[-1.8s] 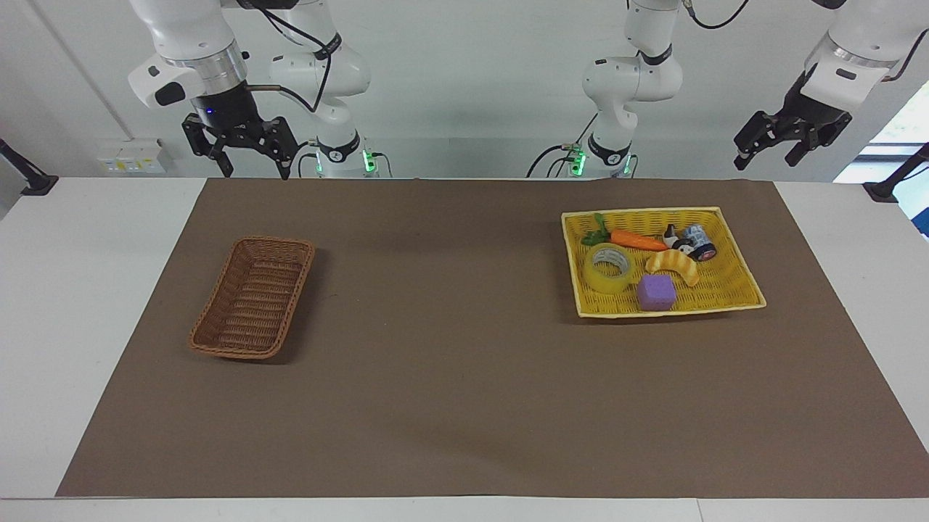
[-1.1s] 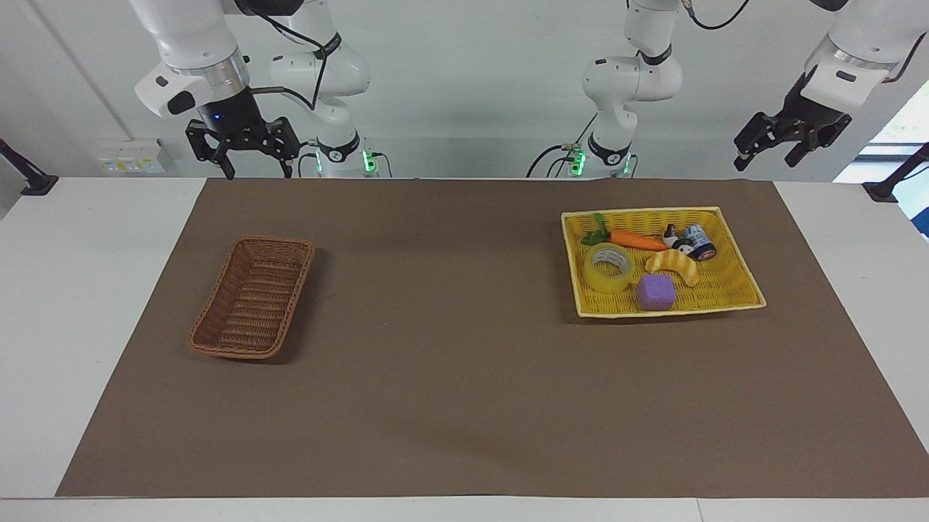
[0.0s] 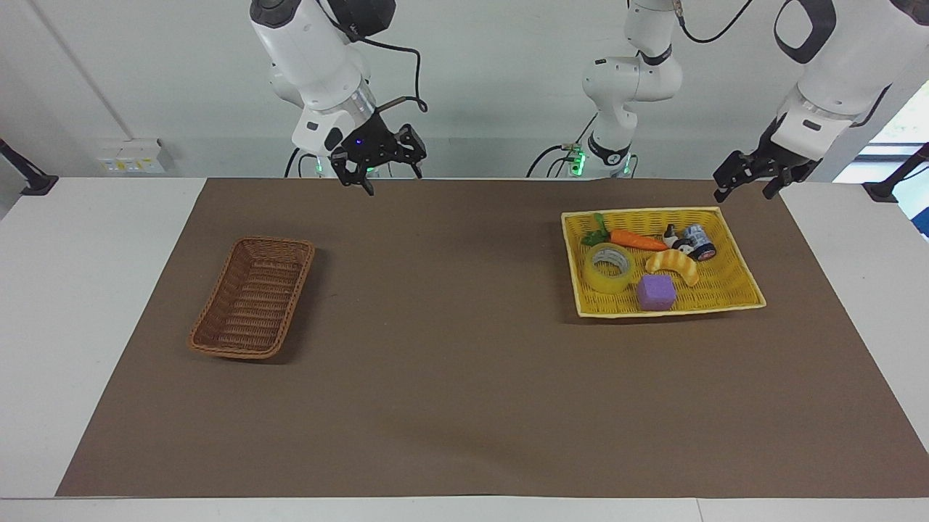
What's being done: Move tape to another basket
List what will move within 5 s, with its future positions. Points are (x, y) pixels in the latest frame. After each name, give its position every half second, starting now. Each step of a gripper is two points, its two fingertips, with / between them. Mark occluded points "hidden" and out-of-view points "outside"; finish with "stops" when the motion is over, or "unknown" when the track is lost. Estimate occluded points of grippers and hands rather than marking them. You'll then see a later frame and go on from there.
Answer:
yellow tape roll: (607, 268) (607, 268) (607, 268) (607, 268) (607, 272) (607, 266) (567, 251) (533, 222) (524, 214) (516, 208) (475, 189)
robot's left gripper: (721, 199)/(766, 195) (673, 241)/(712, 233) (625, 267)/(657, 256) (619, 271)/(637, 265) (620, 270)/(628, 268) (625, 264)/(633, 262) (580, 253)/(587, 252) (548, 224)/(556, 225) (535, 213)/(544, 215) (530, 204)/(553, 211) (565, 196)/(599, 206)
robot's right gripper: (374, 191)/(418, 176) (429, 203)/(472, 189) (468, 213)/(509, 201) (481, 213)/(522, 202) (482, 214)/(523, 203) (492, 212)/(533, 205) (498, 210)/(537, 206) (498, 210)/(537, 206) (503, 211)/(527, 209) (506, 208)/(506, 208) (470, 197)/(470, 197)

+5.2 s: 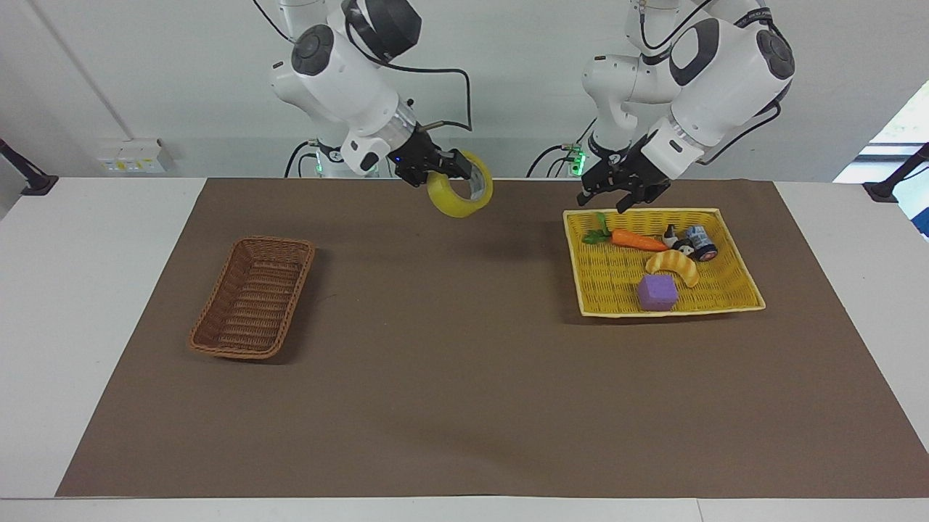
yellow tape roll: (460, 183) (344, 193) (264, 243) (250, 263) (255, 273) (260, 276) (258, 284) stops
robot's left gripper: (583, 202)/(618, 209) (654, 219)/(694, 216) (710, 197)/(756, 195) (713, 201)/(759, 198) (722, 198)/(768, 195) stops
robot's right gripper: (450, 187)/(450, 187) (336, 198)/(336, 198) (259, 248)/(259, 248) (246, 268)/(246, 268) (250, 281)/(250, 281) (255, 283)/(256, 283) (241, 291)/(263, 276) (222, 300)/(258, 278) (244, 287)/(289, 276) (275, 252)/(322, 251) (237, 172)/(288, 172)

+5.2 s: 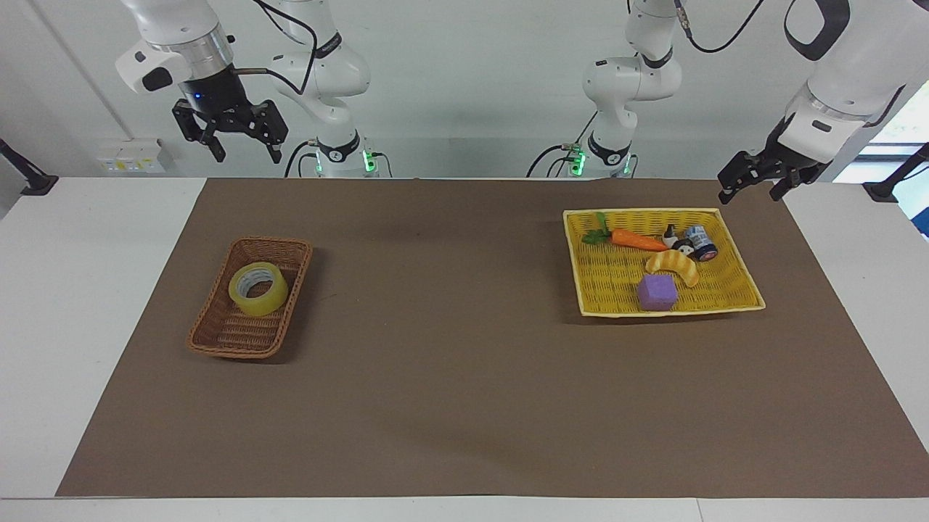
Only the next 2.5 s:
robot's right gripper: (225, 159)/(277, 160) (221, 155)/(274, 156) (209, 156)/(261, 157) stops

